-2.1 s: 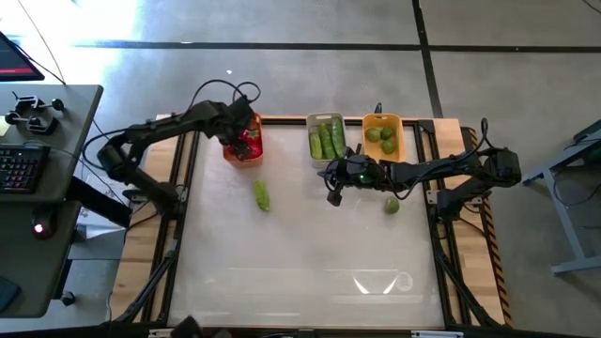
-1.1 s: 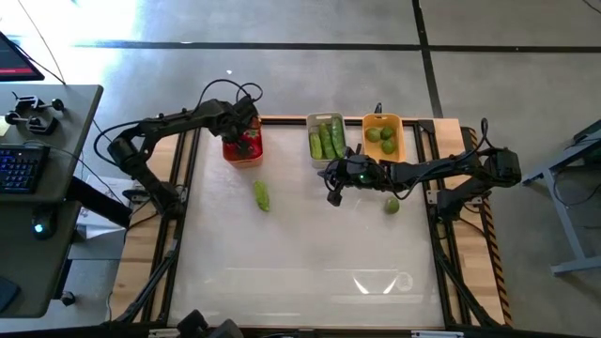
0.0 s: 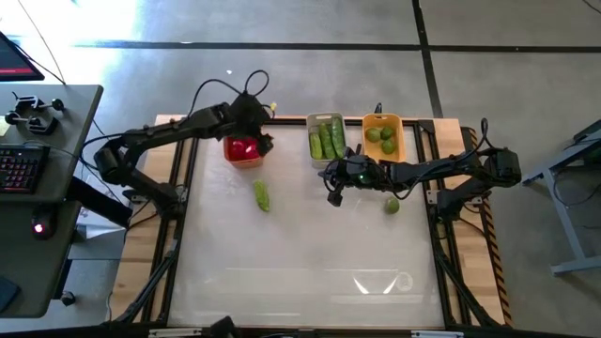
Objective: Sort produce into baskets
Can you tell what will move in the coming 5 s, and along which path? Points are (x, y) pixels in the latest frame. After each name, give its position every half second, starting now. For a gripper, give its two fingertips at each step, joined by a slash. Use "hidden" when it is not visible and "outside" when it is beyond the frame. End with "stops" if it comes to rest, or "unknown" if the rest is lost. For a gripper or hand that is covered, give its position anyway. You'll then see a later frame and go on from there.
robot's left gripper: (261, 125)/(269, 138) (284, 141)/(290, 157) (283, 166)/(286, 183) (277, 186)/(277, 204) stops
robot's right gripper: (318, 174)/(318, 174) (319, 171)/(319, 171) (315, 179)/(315, 179) (298, 190)/(299, 186) (337, 192)/(343, 182) (381, 204)/(390, 194) (387, 210)/(394, 200) (392, 210)/(398, 201) (379, 206)/(383, 200) (364, 161)/(370, 156) (372, 148)/(377, 143)

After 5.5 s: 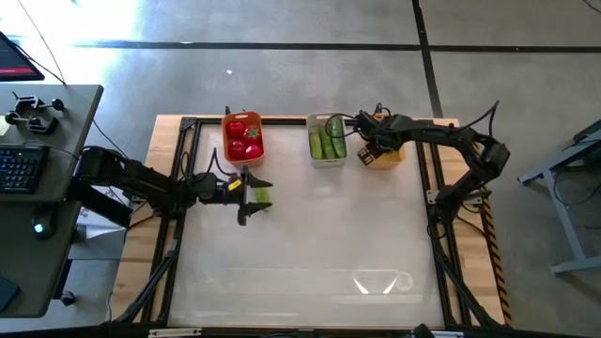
robot's left gripper: (273, 187)/(273, 204) (273, 186)/(273, 203) (274, 184)/(274, 201) (277, 187)/(277, 196) (277, 208)/(277, 209) (268, 213)/(266, 222) (266, 202)/(261, 216) (270, 200)/(263, 211) (268, 198)/(264, 206) (274, 204)/(272, 210) (294, 213)/(292, 220)
robot's right gripper: (376, 149)/(382, 145) (369, 150)/(377, 143) (365, 139)/(373, 132) (339, 158)/(339, 158) (337, 183)/(337, 183) (337, 184)/(337, 184) (337, 186)/(337, 186) (337, 187)/(337, 187) (337, 187)/(337, 187) (336, 191)/(336, 191) (330, 205)/(333, 200)

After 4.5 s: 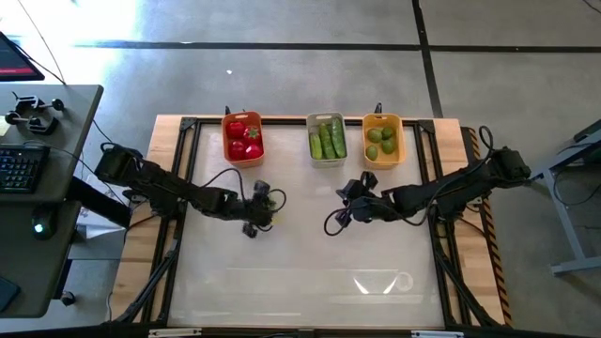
light green cucumber: hidden hidden (289, 197) (287, 187) (285, 188) (283, 189) (282, 191) (281, 193) (281, 192) (288, 186) (302, 155)
robot's left gripper: (274, 204)/(272, 210) (294, 213)/(292, 220) (293, 195)/(291, 203) (288, 179)/(285, 187) (285, 183)/(282, 191) (284, 184)/(281, 192) (283, 185)/(280, 193) (281, 189)/(277, 197) (282, 185)/(278, 193) (283, 178)/(279, 190) (266, 154)/(266, 171)
robot's right gripper: (336, 191)/(336, 191) (330, 205)/(333, 200) (318, 216)/(324, 203) (301, 211)/(307, 198) (288, 208)/(295, 189) (285, 203)/(289, 187) (284, 203)/(289, 183) (283, 197)/(289, 177) (282, 198)/(284, 184) (285, 193)/(286, 184) (297, 166)/(301, 159)

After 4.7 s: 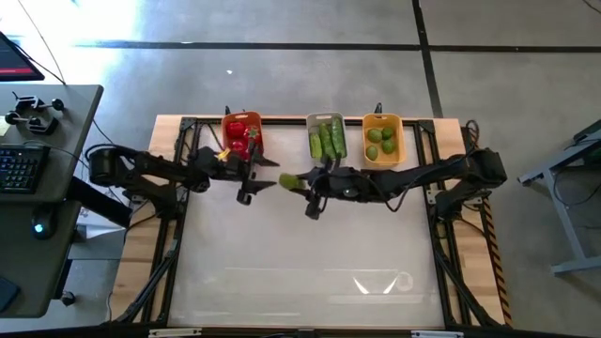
light green cucumber: (292, 182) (308, 137) (312, 134) (317, 130) (319, 132) stops
robot's left gripper: (281, 167)/(277, 183) (260, 151)/(262, 169) (261, 151)/(262, 168) (261, 151)/(263, 168) (262, 151)/(264, 168) (263, 152)/(264, 168) (267, 156)/(268, 171) (273, 152)/(276, 159) (259, 149)/(259, 149) (221, 135)/(221, 135) (222, 130)/(222, 130)
robot's right gripper: (291, 186)/(294, 178) (304, 145)/(309, 140) (315, 133)/(321, 131) (316, 133)/(322, 132) (313, 133)/(325, 130) (346, 140)/(348, 138) (349, 149)/(349, 149) (347, 134)/(347, 134) (337, 145)/(337, 145) stops

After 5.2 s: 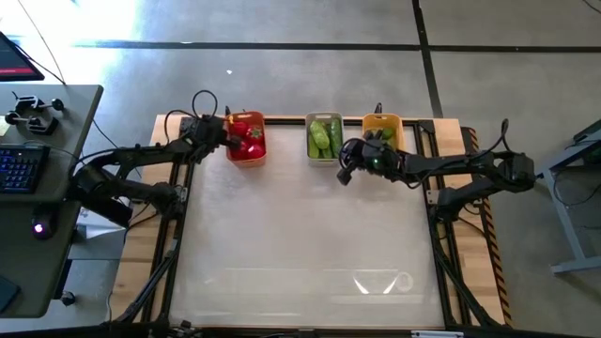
robot's left gripper: (225, 130)/(225, 130) (230, 123)/(230, 123) (253, 148)/(253, 148) (262, 178)/(262, 178) (262, 191)/(262, 191) (255, 193)/(255, 193) (249, 188)/(249, 188) (236, 180)/(236, 180) (236, 183)/(236, 183) stops
robot's right gripper: (335, 150)/(335, 150) (332, 152)/(332, 152) (332, 169)/(332, 169) (343, 179)/(343, 179) (367, 178)/(367, 178) (376, 179)/(376, 179) (379, 176)/(379, 176) stops

